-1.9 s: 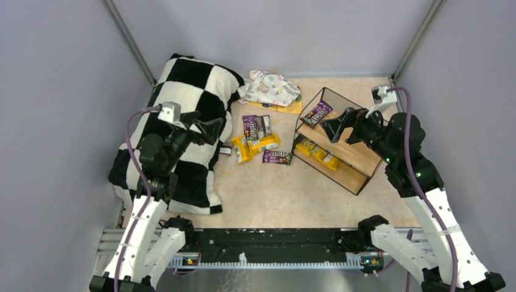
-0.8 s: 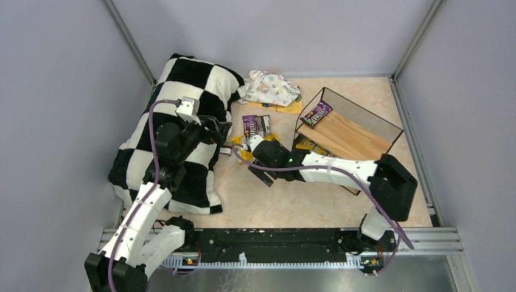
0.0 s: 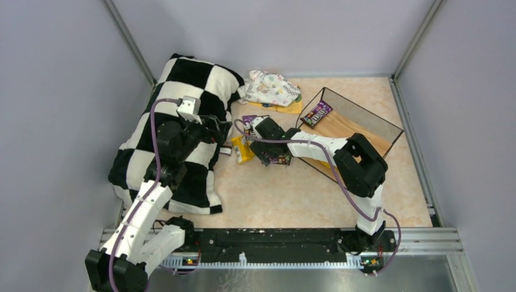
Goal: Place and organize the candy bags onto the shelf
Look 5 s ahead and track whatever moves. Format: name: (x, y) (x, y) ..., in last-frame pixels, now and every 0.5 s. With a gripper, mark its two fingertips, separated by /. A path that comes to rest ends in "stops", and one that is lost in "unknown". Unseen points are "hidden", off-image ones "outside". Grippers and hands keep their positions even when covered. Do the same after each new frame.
purple candy bag: (277, 157) hidden hidden (271, 167) (271, 167) (271, 167) (269, 161) (317, 112) hidden hidden hidden
robot's left gripper: (209, 117)/(231, 122) (210, 117)/(231, 122) (211, 78)/(233, 80) (209, 92)/(231, 92) stops
robot's right gripper: (265, 160)/(279, 145) (260, 178)/(277, 167) (263, 178)/(279, 173) (265, 170)/(280, 168) (269, 169)/(276, 168) (272, 169)/(273, 169) (272, 168)/(272, 168) (316, 117)/(317, 117) (335, 116)/(335, 116) (334, 123)/(335, 123) (333, 124)/(333, 124)

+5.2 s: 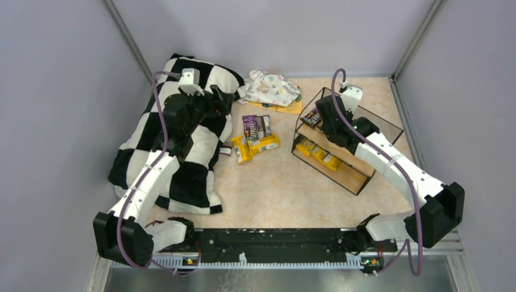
yellow candy bag: (241, 149) (241, 149) (241, 149) (241, 149) (241, 149) (241, 149) (242, 149) (248, 150) (260, 159) (276, 177) hidden
robot's left gripper: (212, 94)/(234, 94) (212, 94)/(234, 94) (212, 95)/(234, 95) (193, 95)/(216, 91) (184, 93)/(207, 88) (189, 96)/(208, 89) (197, 95)/(213, 89) (197, 95)/(213, 89) (198, 95)/(213, 89) (218, 101)/(235, 97) (216, 100)/(237, 98)
robot's right gripper: (333, 123)/(333, 123) (328, 121)/(337, 124) (305, 124)/(320, 120) (262, 156)/(274, 149) (241, 159)/(255, 150) (237, 155)/(249, 150) (239, 155)/(245, 153) (247, 157)/(250, 156) (262, 162)/(265, 161) (265, 177)/(278, 175) (264, 199)/(274, 182)

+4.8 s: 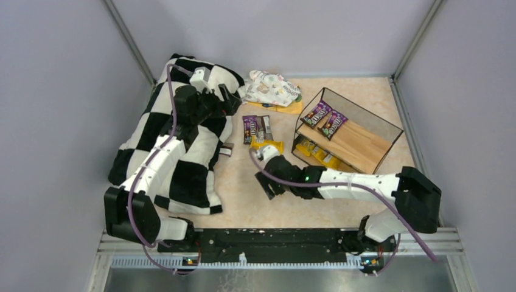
robot's left gripper: (221, 102)/(241, 100) (213, 98)/(234, 96) (211, 98)/(232, 97) (211, 99)/(232, 98) (211, 99)/(232, 98) (211, 99)/(232, 98) (212, 99)/(233, 98) stops
robot's right gripper: (265, 188)/(278, 177) (267, 198)/(271, 183) (274, 190)/(275, 186) (285, 184)/(285, 184) (307, 174)/(307, 173) (328, 165)/(328, 165) (339, 163)/(339, 163) (343, 162)/(343, 162) (342, 162)/(342, 162) (341, 168)/(343, 165) (334, 171)/(337, 165)

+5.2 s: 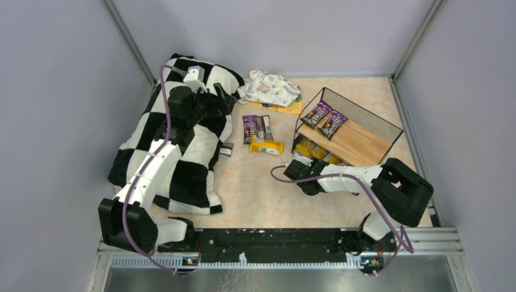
yellow candy bag: (266, 146) (266, 146) (266, 146) (266, 146) hidden hidden hidden (267, 185) (262, 182) (257, 184) (257, 183)
robot's left gripper: (215, 100)/(236, 99) (215, 100)/(236, 99) (211, 98)/(231, 96) (178, 94)/(201, 86) (169, 95)/(192, 86) (173, 98)/(193, 89) (181, 98)/(200, 89) (184, 98)/(203, 90) (193, 98)/(212, 92) stops
robot's right gripper: (335, 171)/(337, 166) (334, 173)/(336, 170) (299, 177)/(310, 158) (234, 159)/(255, 155) (253, 144)/(272, 145) (246, 143)/(265, 141) (244, 168)/(263, 160) (251, 191)/(269, 177) (256, 192)/(275, 183) (243, 198)/(259, 185) (273, 206)/(271, 186)

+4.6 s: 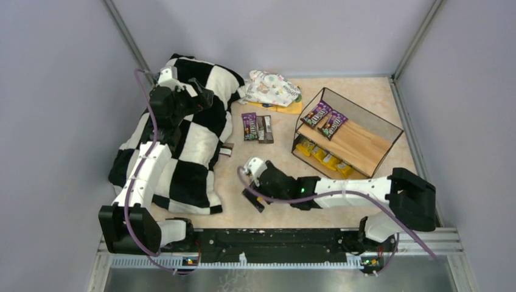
yellow candy bag: (257, 184) (257, 183) (257, 183) hidden (268, 186) (268, 188) (271, 176) (268, 180) (266, 186) (264, 192) (263, 192)
robot's right gripper: (251, 199)/(265, 180) (276, 205)/(272, 187) (260, 197)/(254, 184) (256, 189)/(256, 188) (273, 177)/(273, 177) (276, 180)/(276, 180) (275, 170)/(275, 170) (263, 182)/(263, 181) (256, 192)/(267, 176) (255, 211)/(261, 196) (254, 207)/(256, 201)

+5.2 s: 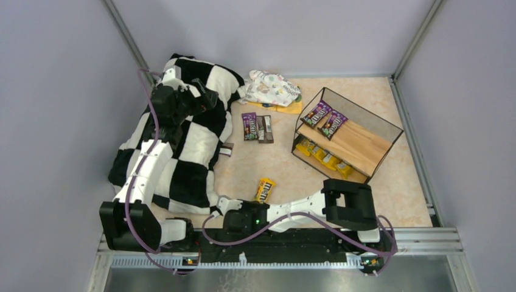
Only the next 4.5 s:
yellow candy bag: (263, 192) (282, 185) (309, 173) hidden hidden hidden hidden hidden (360, 175) hidden
robot's right gripper: (255, 203)/(256, 202) (268, 196)/(268, 195) (314, 180)/(315, 179) (343, 175)/(343, 174) (355, 177)/(355, 176) (354, 174)/(354, 173) (358, 173)/(359, 171) (355, 176)/(358, 167) (331, 191)/(334, 174) (287, 182)/(298, 158)

